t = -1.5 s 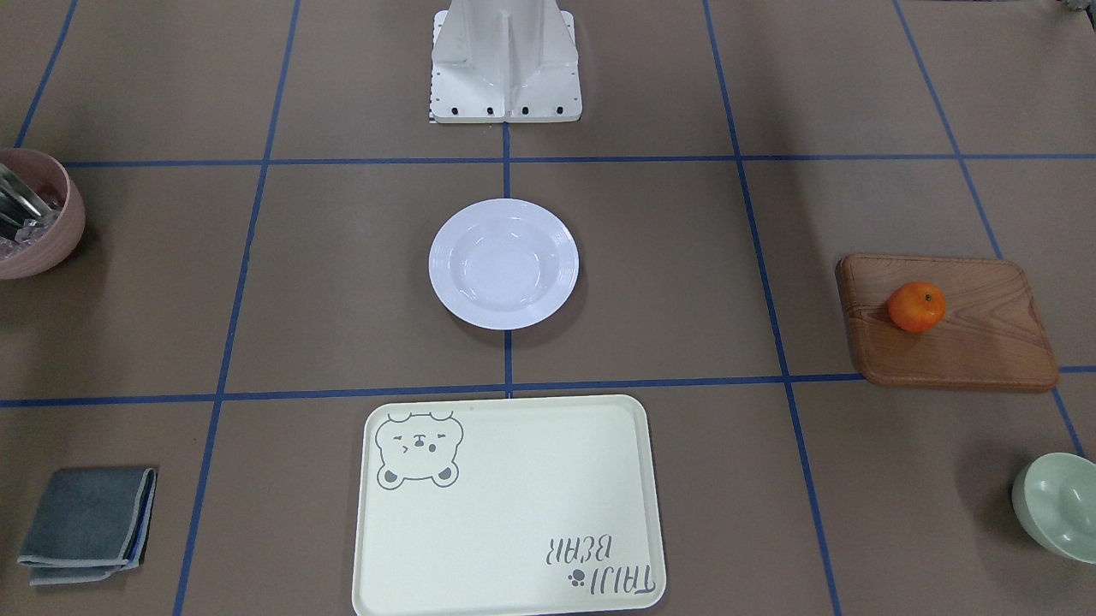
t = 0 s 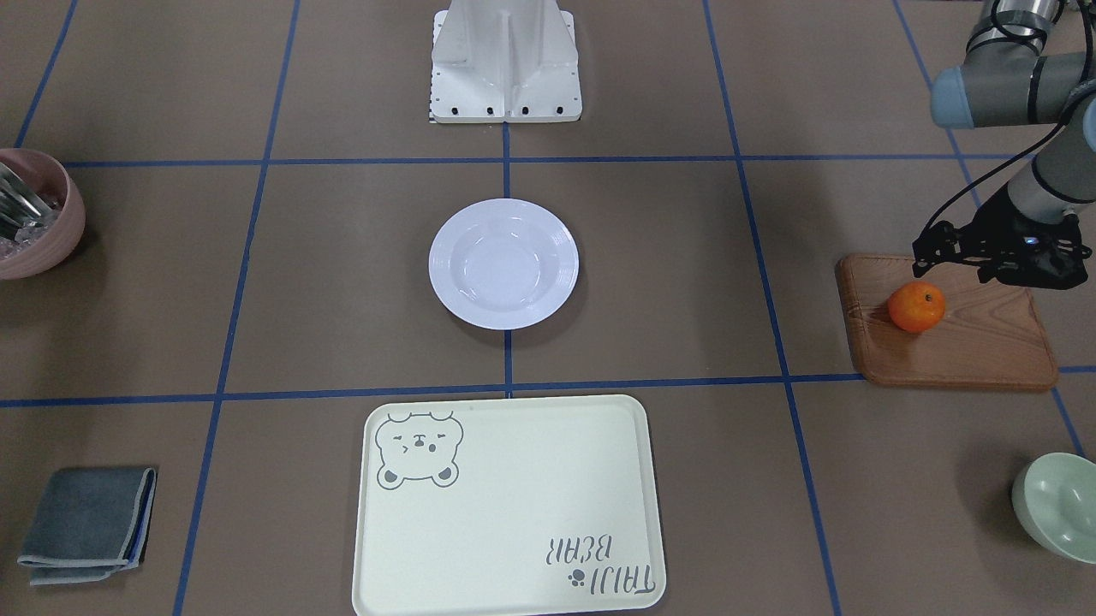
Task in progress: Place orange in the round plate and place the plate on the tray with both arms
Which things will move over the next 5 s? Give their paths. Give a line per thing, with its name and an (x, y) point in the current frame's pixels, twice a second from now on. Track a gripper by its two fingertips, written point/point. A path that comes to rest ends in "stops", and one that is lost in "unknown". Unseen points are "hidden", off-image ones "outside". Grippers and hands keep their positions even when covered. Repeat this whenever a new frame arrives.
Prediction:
orange: (916, 306) (916, 306) (908, 308) (899, 310) (865, 308) (718, 288) (571, 269) (522, 264) (510, 264) (498, 264) (498, 264)
robot's left gripper: (981, 279)/(920, 273) (965, 297)/(905, 292) (948, 309)/(890, 303) (940, 315)/(892, 309) (891, 317)/(848, 313) (724, 295)/(682, 297) (586, 261)/(542, 266) (522, 261)/(478, 267) (525, 260)/(482, 265) (526, 265)/(481, 269) (553, 263)/(496, 269)

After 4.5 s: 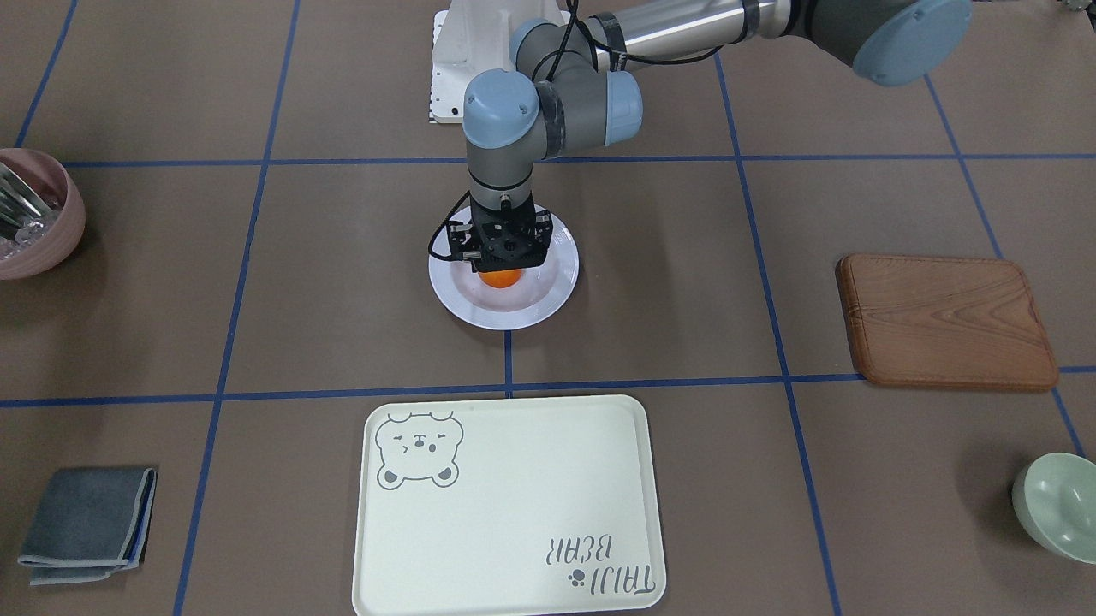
orange: (498, 264) (498, 264) (498, 264) (498, 264) (498, 264) (498, 264) (498, 264) (500, 264) (510, 265) (520, 272) (530, 280)
white round plate: (504, 264) (504, 264) (504, 264) (504, 264) (504, 264) (504, 264) (504, 264) (505, 264) (514, 266) (521, 267) (529, 267)
robot's left gripper: (526, 265)/(481, 269) (553, 263)/(496, 269) (685, 261)/(625, 261) (830, 276)/(766, 272) (919, 289)/(852, 282) stops
robot's right gripper: outside outside (123, 293)/(56, 308) (342, 269)/(291, 276) (441, 241)/(403, 248) (450, 245)/(424, 254) (463, 245)/(438, 255) (478, 249)/(454, 259) (479, 254)/(465, 259) (481, 253)/(479, 254) (485, 254)/(483, 255)

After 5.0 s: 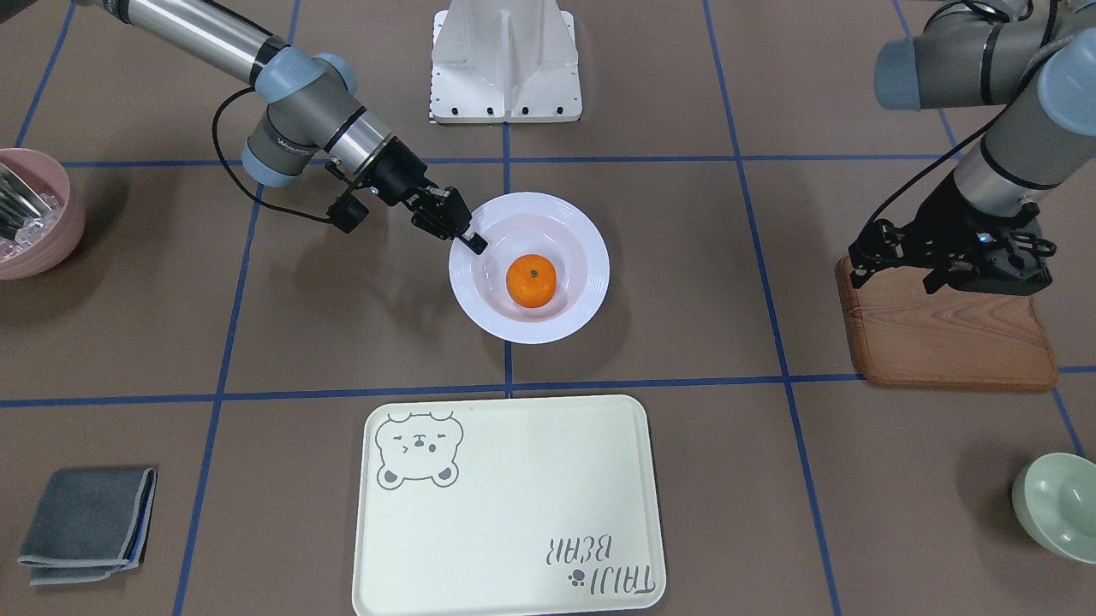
orange: (531, 281) (513, 375) (495, 469) (500, 519) (504, 526) (494, 506) (491, 499) stops
white round plate: (529, 267) (510, 361) (491, 455) (500, 503) (504, 510) (495, 491) stops
robot's left gripper: (924, 288)/(856, 283) (924, 287)/(856, 281) (936, 288)/(866, 282) (951, 274)/(881, 268) (953, 271)/(883, 265) (955, 271)/(885, 265) (958, 272)/(887, 266) (962, 273)/(891, 267) (1004, 273)/(929, 262) (1078, 268)/(999, 255) outside/(1045, 244)
robot's right gripper: (484, 256)/(482, 257) (470, 328)/(467, 328) (449, 424)/(446, 423) (469, 461)/(468, 458) (476, 467)/(473, 463) (480, 458)/(466, 440) (459, 358)/(441, 344) (358, 290)/(328, 285) (204, 288)/(151, 298) (42, 298)/outside outside

